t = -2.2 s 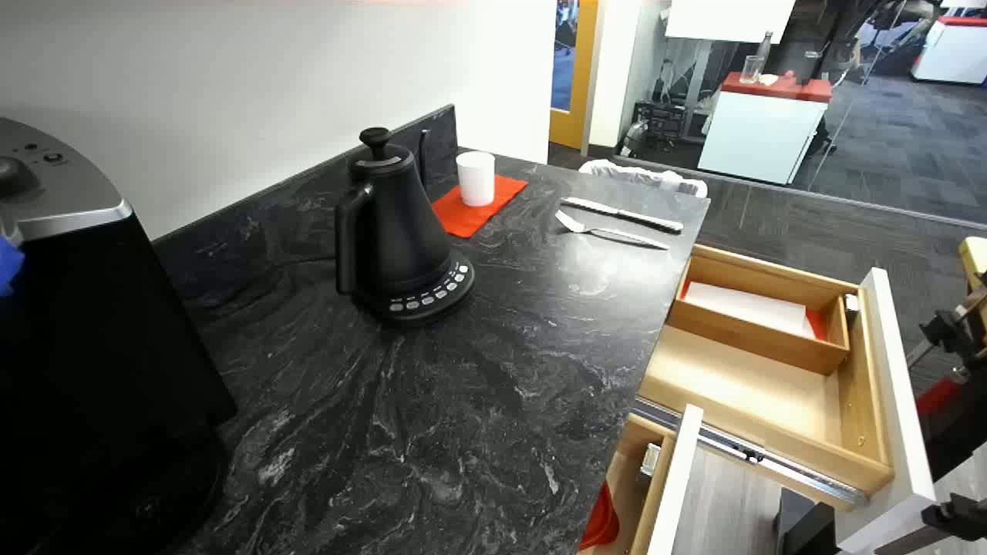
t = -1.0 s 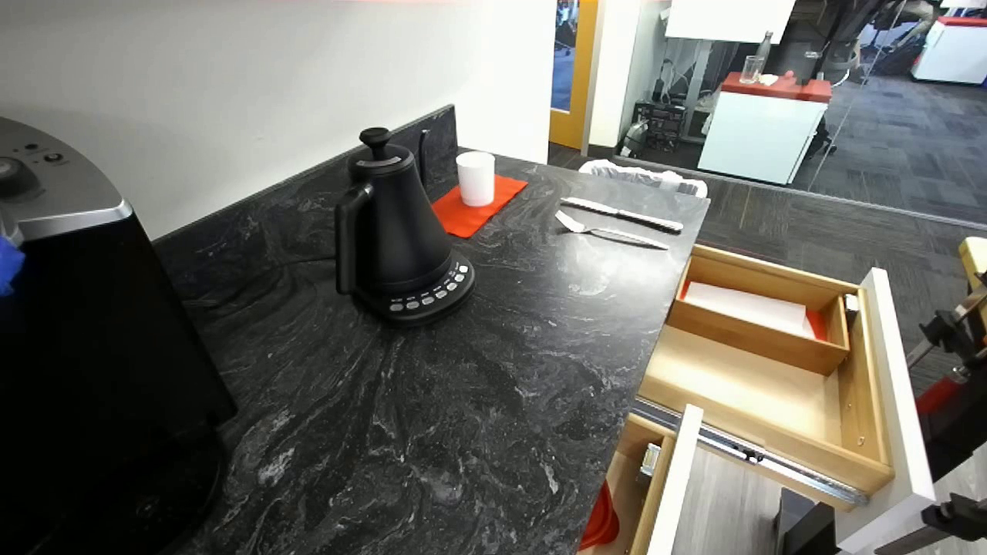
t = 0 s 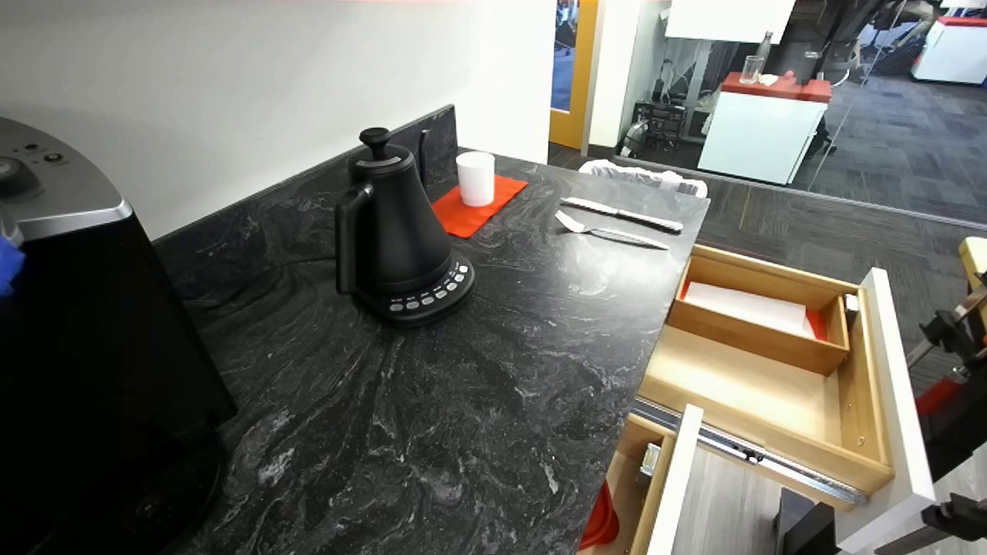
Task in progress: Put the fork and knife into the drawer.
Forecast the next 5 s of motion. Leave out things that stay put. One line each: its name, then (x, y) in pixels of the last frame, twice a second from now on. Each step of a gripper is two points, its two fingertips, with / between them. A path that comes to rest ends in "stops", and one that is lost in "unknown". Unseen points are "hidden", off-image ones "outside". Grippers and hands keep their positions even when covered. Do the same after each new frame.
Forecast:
gripper: outside (819, 24)/(815, 17) (726, 65)/(717, 69) (689, 107)/(680, 118) (684, 148)/(673, 167) (683, 150)/(671, 169) (670, 213)/(654, 238) (614, 212)/(594, 236) (594, 209)/(571, 232) (595, 204)/(569, 224) (595, 201)/(567, 221)

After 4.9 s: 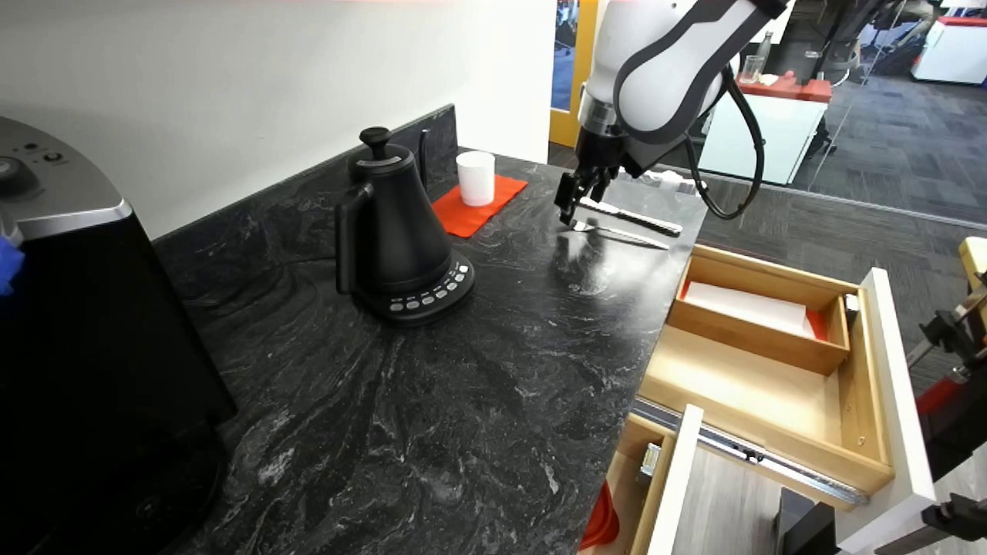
silver fork: (612, 233) (612, 233) (612, 233) (612, 233) (612, 233) (613, 232) (615, 227) (617, 210) (640, 197) (736, 217) (804, 253)
gripper: (594, 202)/(567, 222) (611, 205)/(584, 226) (634, 220)/(607, 242) (632, 221)/(608, 245) (631, 224)/(616, 248) (630, 229)/(623, 242) (628, 233)/(626, 236) (622, 215)/(621, 217) (654, 204)/(652, 207) (750, 221)/(749, 223) (817, 256)/(816, 260)

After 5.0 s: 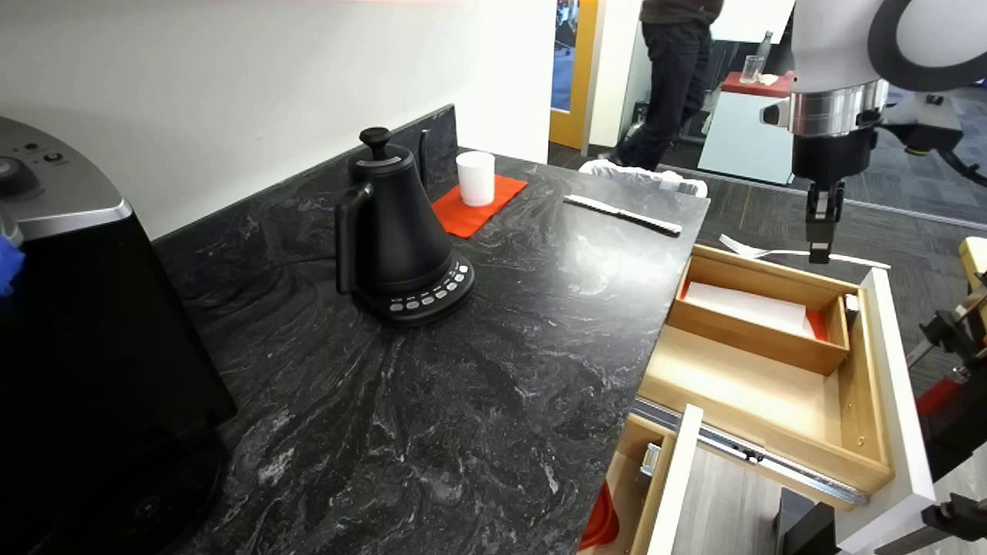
silver fork: (804, 253) (818, 267) (805, 267) (772, 278) (752, 308) (746, 316) stops
gripper: (817, 256)/(816, 260) (834, 270)/(834, 273) (823, 272)/(822, 276) (786, 274)/(785, 278) (772, 265)/(768, 282) (736, 223)/(719, 253) (712, 201)/(691, 230) (702, 193)/(680, 219) (690, 199)/(665, 223) (667, 195)/(641, 218) (652, 207)/(631, 225)

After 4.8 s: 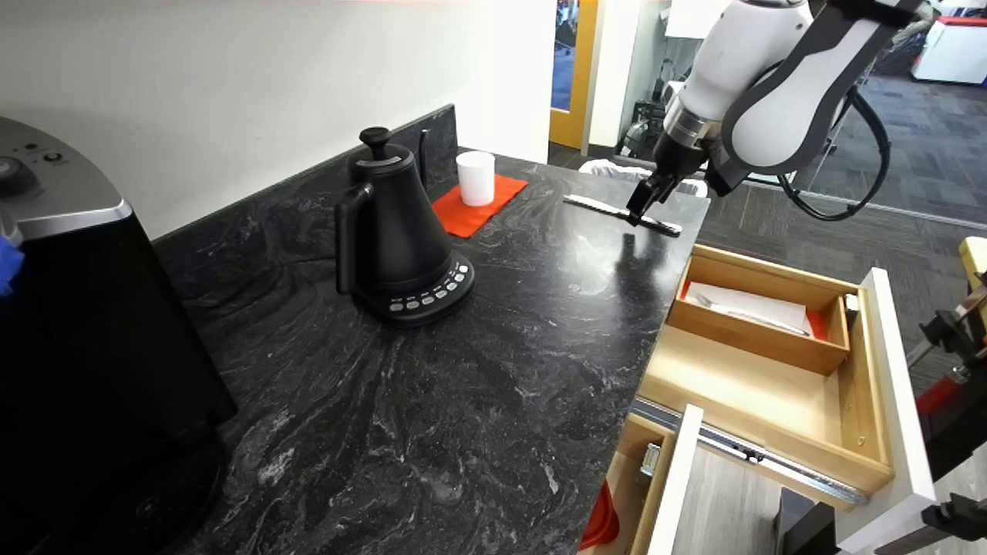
silver table knife: (623, 214) (624, 214) (634, 208) (663, 202) (709, 215) (749, 230) (779, 236) (806, 239) (783, 280) (754, 310) (753, 310)
gripper: (658, 201)/(633, 222) (646, 210)/(633, 220) (646, 211)/(642, 214) (672, 207)/(668, 210) (722, 212)/(718, 215) (766, 231)/(764, 235) (800, 232)/(800, 236) (829, 234)/(829, 237) (843, 236)/(843, 245) (844, 224)/(843, 247) (846, 219)/(842, 246)

